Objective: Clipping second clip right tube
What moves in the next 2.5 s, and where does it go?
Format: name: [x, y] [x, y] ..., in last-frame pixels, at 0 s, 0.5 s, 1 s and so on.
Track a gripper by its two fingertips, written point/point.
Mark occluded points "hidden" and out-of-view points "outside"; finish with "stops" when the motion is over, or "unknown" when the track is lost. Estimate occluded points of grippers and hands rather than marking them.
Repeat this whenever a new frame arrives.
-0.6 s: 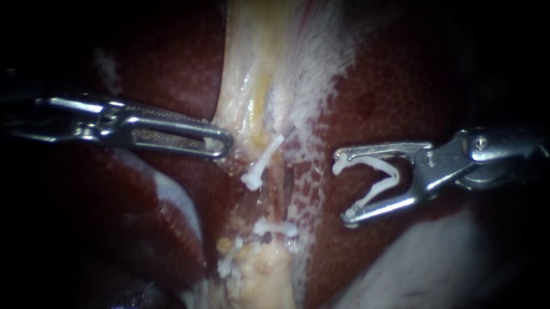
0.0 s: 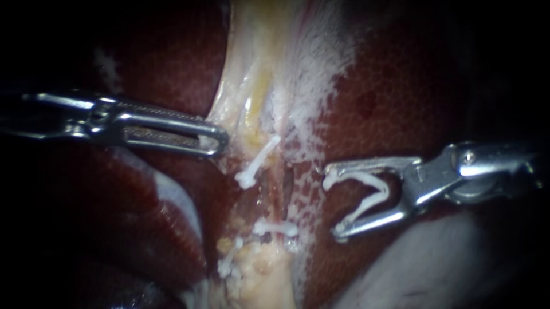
white surgical clip: [359, 198] [315, 226] [288, 225] [271, 231] [270, 234] [275, 233]
pale gallbladder tissue: [257, 79] [235, 91] stops
left gripper: [224, 133]/[223, 145] [182, 118]/[181, 133] [179, 123]/[178, 139] stops
right gripper: [327, 170]/[335, 236] [288, 203]/[291, 257] [261, 208]/[262, 256] [247, 216]/[245, 266] stops

